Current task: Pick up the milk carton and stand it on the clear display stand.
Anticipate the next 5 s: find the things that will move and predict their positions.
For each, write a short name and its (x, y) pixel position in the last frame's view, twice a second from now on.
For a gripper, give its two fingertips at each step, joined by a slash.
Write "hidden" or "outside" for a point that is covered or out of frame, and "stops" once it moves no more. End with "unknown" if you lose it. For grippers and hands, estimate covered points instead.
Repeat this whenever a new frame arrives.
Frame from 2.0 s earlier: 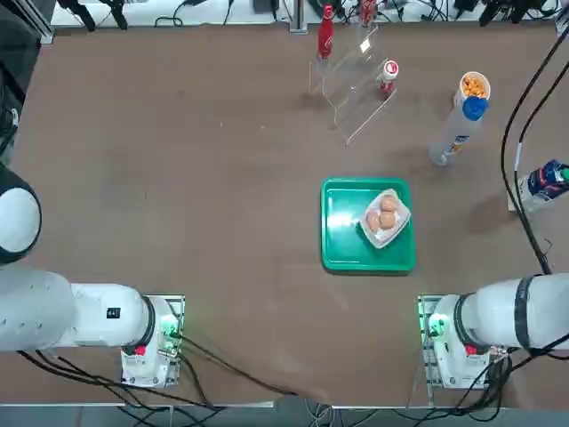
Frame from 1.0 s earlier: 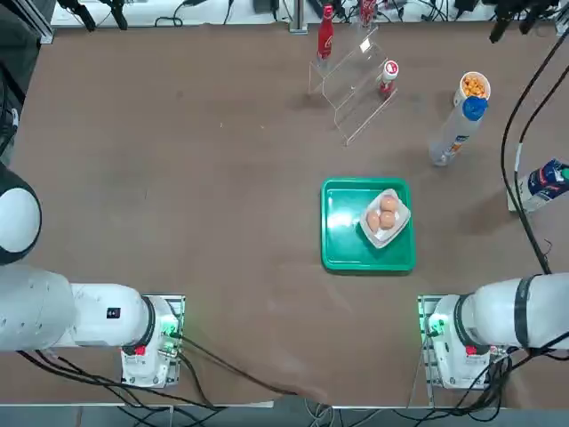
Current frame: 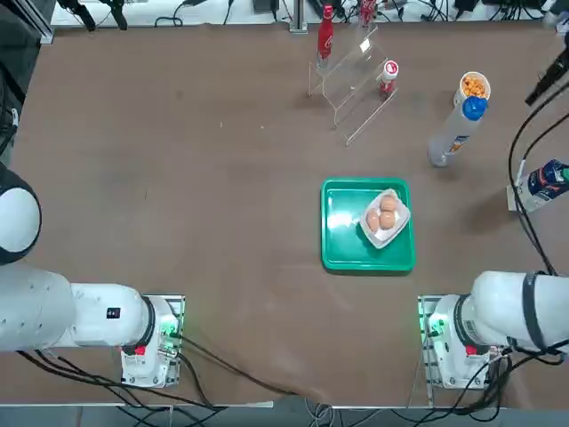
blue and white milk carton: (541, 187) (541, 187) (541, 187) (541, 187) (541, 187) (541, 187) (541, 187) (541, 187) (541, 187) (546, 178) (551, 140)
right gripper: (529, 102)/(547, 84) (543, 127)/(552, 103) (557, 151)/(558, 122) (563, 171)/(558, 140) (563, 185)/(554, 154) (560, 192)/(552, 161) (558, 195)/(550, 164) (557, 196)/(550, 167) (555, 192)/(551, 171) (561, 182)/(557, 163) (567, 173)/(564, 155)

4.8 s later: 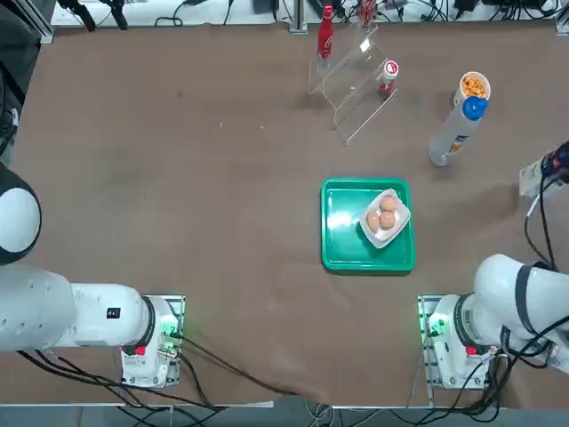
blue and white milk carton: (551, 170) (551, 110) (508, 81) (464, 52) (422, 44) (391, 44) (377, 42) (371, 43) stops
right gripper: (567, 173)/(564, 155) outside outside (469, 28)/(457, 19) (434, 30)/(425, 18) (399, 31)/(394, 18) (382, 30)/(379, 16) (374, 29)/(373, 16) (372, 31)/(372, 18) (368, 31)/(376, 17) (365, 21)/(380, 7)

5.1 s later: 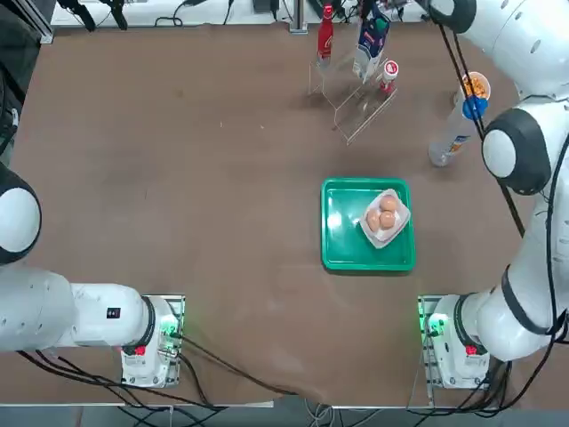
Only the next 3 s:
right gripper: (364, 18)/(380, 4) outside outside outside outside (485, 23)/(517, 20) (485, 23)/(517, 20)

